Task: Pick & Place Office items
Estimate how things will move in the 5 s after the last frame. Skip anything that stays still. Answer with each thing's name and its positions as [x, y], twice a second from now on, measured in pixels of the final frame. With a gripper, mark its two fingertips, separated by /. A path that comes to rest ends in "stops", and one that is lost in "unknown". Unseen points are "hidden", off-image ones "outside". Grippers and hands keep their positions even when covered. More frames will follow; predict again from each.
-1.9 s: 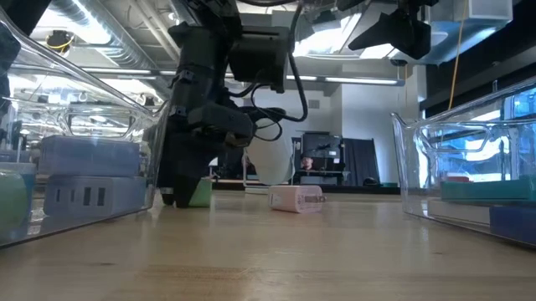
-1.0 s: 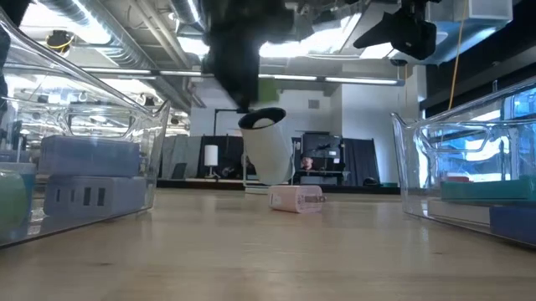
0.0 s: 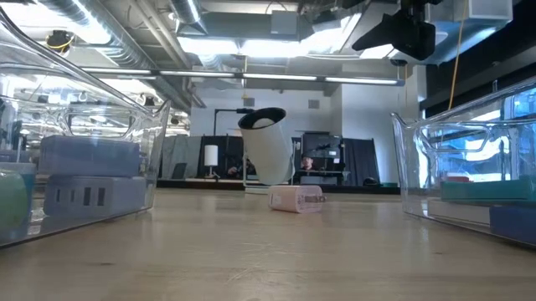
green charger: hidden hidden hidden [15, 60] [20, 75] hidden hidden hidden hidden hidden hidden
pink charger: [296, 199] [296, 199] [296, 199] [296, 199] [296, 199] [296, 199] [296, 199] [296, 199] [296, 199] [296, 198] [312, 197]
robot's left gripper: outside outside outside outside outside outside [194, 39]/[187, 21] [262, 90]/[271, 75] [286, 172]/[300, 171] [289, 198]/[305, 207] [299, 196]/[317, 202]
robot's right gripper: [344, 9]/[354, 49] [344, 9]/[354, 49] [336, 16]/[350, 51] [336, 15]/[350, 51] [336, 15]/[350, 51] [335, 7]/[350, 47] outside/[349, 43] outside/[351, 29] outside outside/[365, 5] outside/[365, 5]

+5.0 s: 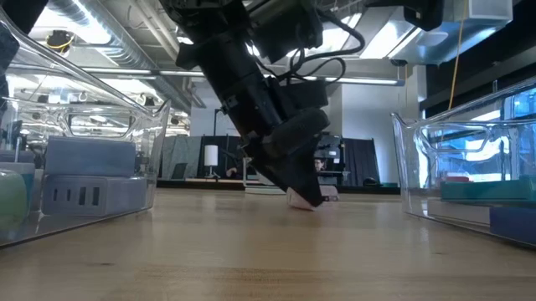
pink charger: [312, 197] [314, 143] [316, 88] hidden hidden hidden hidden [120, 31] [71, 78] [42, 107] hidden
robot's left gripper: [299, 196]/[317, 202] [302, 196]/[315, 200] [315, 131]/[330, 126] [288, 14]/[302, 0] outside outside outside [94, 49]/[94, 25] [32, 115]/[13, 107] [46, 112]/[25, 104] [84, 108]/[97, 104]

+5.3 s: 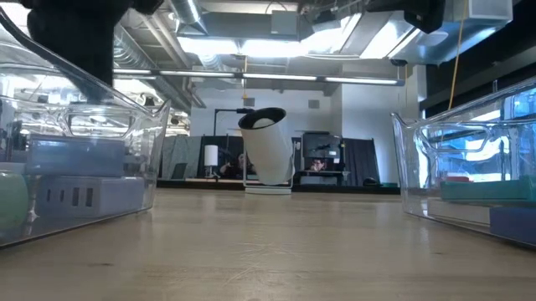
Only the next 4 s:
robot's left gripper: [95, 104]/[105, 100] [90, 80]/[97, 77] [131, 11]/outside outside outside outside outside outside [120, 19]/[119, 0]
robot's right gripper: outside/[368, 10] outside/[367, 11] outside/[374, 21] [389, 11]/[393, 35] [410, 52]/[413, 78] [419, 73]/[418, 101] [415, 75]/[411, 104] stops

